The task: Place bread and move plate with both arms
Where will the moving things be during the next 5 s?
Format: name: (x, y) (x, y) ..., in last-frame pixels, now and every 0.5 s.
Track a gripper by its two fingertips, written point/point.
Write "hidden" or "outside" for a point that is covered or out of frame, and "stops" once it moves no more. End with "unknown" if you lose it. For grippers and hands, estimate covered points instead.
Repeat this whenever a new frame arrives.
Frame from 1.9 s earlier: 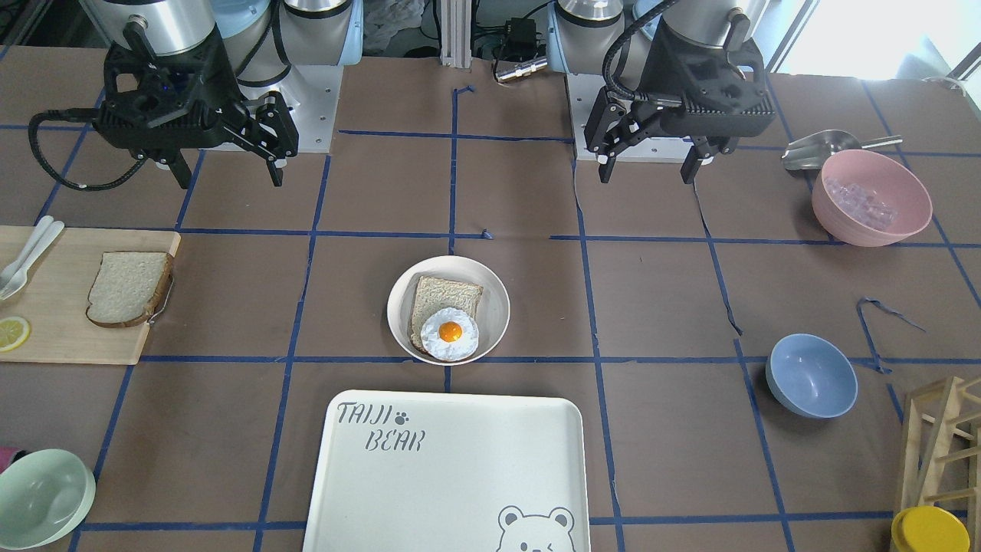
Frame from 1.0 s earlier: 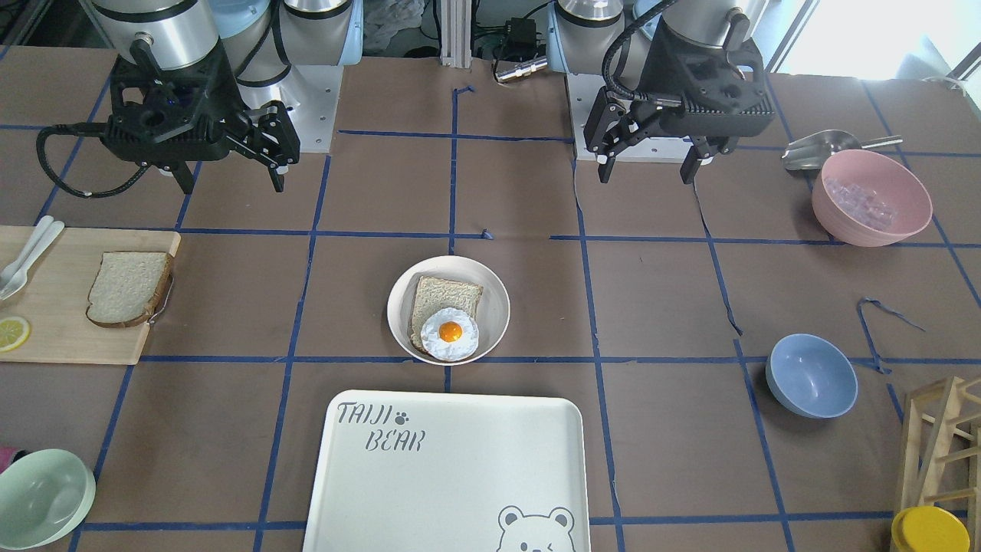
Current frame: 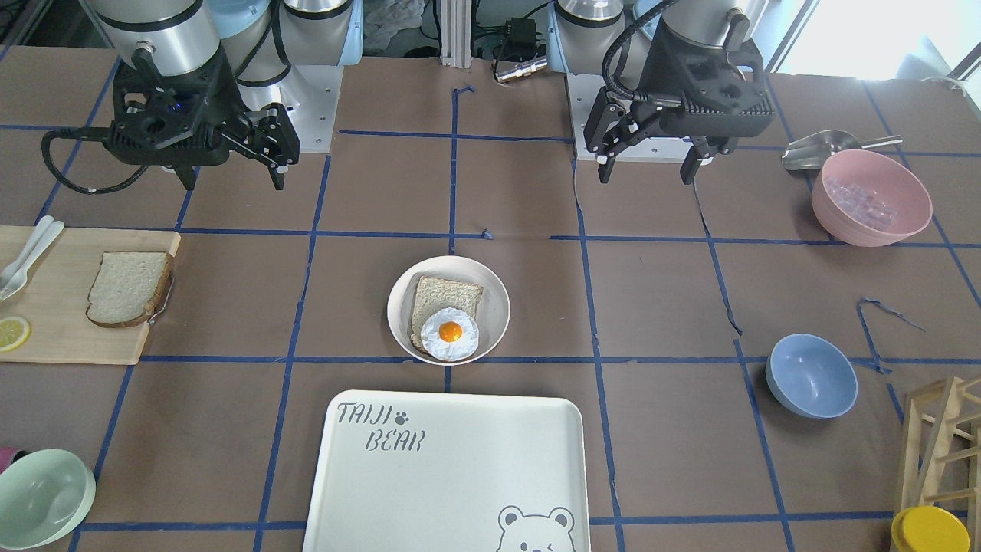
robot's right gripper: (278, 185)/(197, 185) (277, 185)/(197, 185) (253, 201)/(174, 197) (202, 243)/(134, 235) (193, 263)/(134, 253) (186, 271)/(134, 262) (177, 271)/(150, 267) (167, 270)/(160, 269) (152, 275)/(151, 275) (155, 276)/(155, 276) (162, 277)/(149, 275)

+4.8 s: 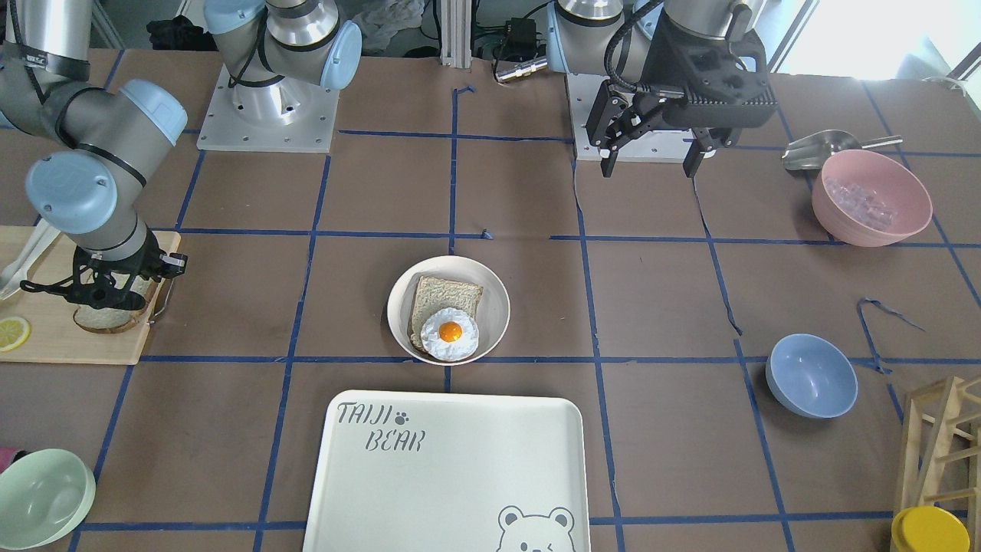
brown-crusted bread slice: (115, 297) (115, 297) (115, 297) (115, 297) (113, 299) (111, 301) (116, 299) (146, 286) (207, 283) (336, 302) (410, 306)
robot's right gripper: (161, 276)/(151, 275) (167, 280)/(143, 277) (166, 283)/(142, 280) (158, 282)/(149, 281) (155, 281)/(153, 281) (148, 283)/(147, 283) (143, 271)/(142, 271) (157, 246)/(156, 246) (233, 234)/(232, 234) (364, 262)/(363, 262) (445, 277)/(444, 277)

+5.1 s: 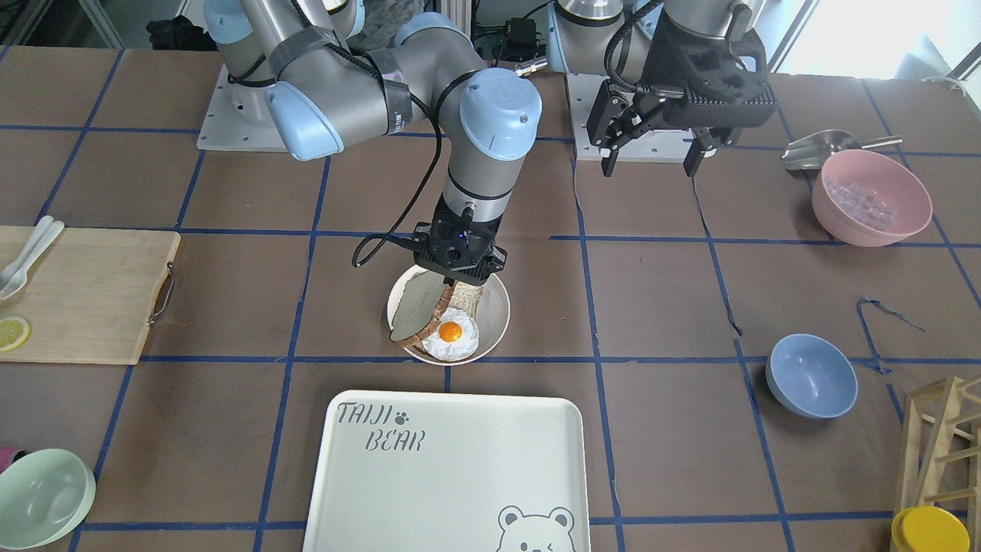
brown-crusted bread slice: (422, 307) (426, 307) (431, 308) (435, 308) (435, 308) (435, 308) (435, 308) (434, 308) (432, 308) (435, 317) (438, 328)
round white plate: (448, 310) (448, 310) (448, 310) (448, 310) (448, 310) (448, 310) (447, 310) (447, 311) (446, 311) (448, 319) (450, 330)
pale bread slice: (444, 310) (444, 310) (444, 310) (444, 310) (444, 310) (444, 310) (444, 310) (444, 311) (443, 311) (445, 319) (447, 330)
fried egg: (449, 334) (449, 334) (449, 334) (449, 334) (449, 334) (449, 334) (449, 335) (448, 335) (448, 336) (452, 345) (457, 357)
robot's left gripper: (683, 171)/(607, 173) (683, 171)/(607, 173) (683, 171)/(607, 173) (673, 184)/(601, 185) (639, 231)/(579, 232) (596, 283)/(547, 282) (549, 297)/(505, 295) (530, 302)/(500, 301) (510, 308)/(500, 308) (508, 312)/(506, 312) (516, 338)/(514, 338)
robot's right gripper: (450, 278)/(449, 278) (456, 280)/(455, 279) (460, 276)/(459, 276) (466, 277)/(457, 274) (445, 301)/(390, 292) (342, 284)/(263, 285) (307, 203)/(223, 212) (307, 185)/(225, 197) (296, 178)/(213, 191) (294, 178)/(211, 189) (282, 177)/(198, 184)

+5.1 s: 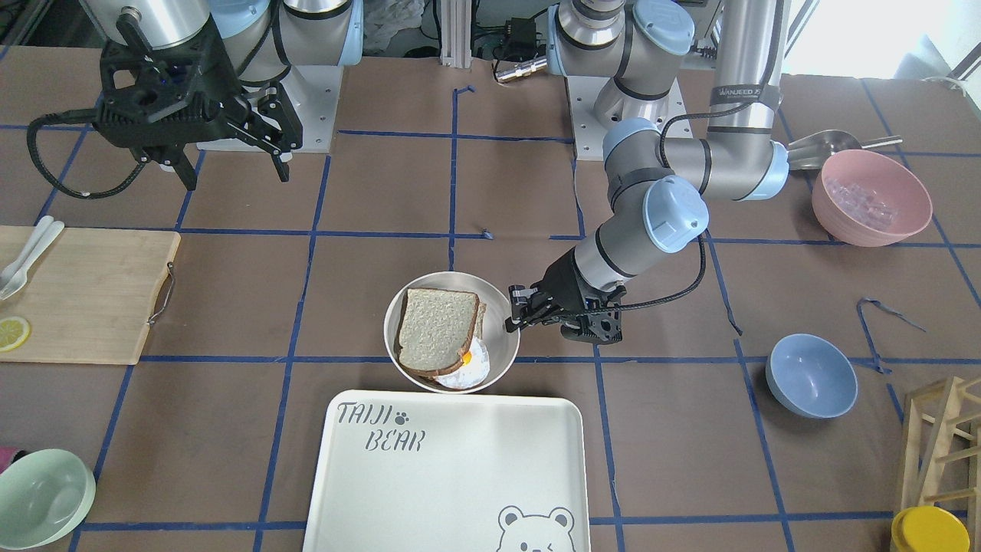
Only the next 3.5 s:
brown-crusted bread slice: (438, 330) (447, 404) (455, 472) stops
round white plate: (451, 331) (457, 401) (463, 466) stops
fried egg: (458, 359) (466, 434) (472, 503) stops
robot's left gripper: (518, 348)/(516, 347) (530, 416)/(528, 416) (533, 454)/(531, 454) (534, 457)/(528, 458) (578, 417)/(530, 421) (633, 302)/(571, 307) (677, 219)/(607, 222) (698, 187)/(625, 192)

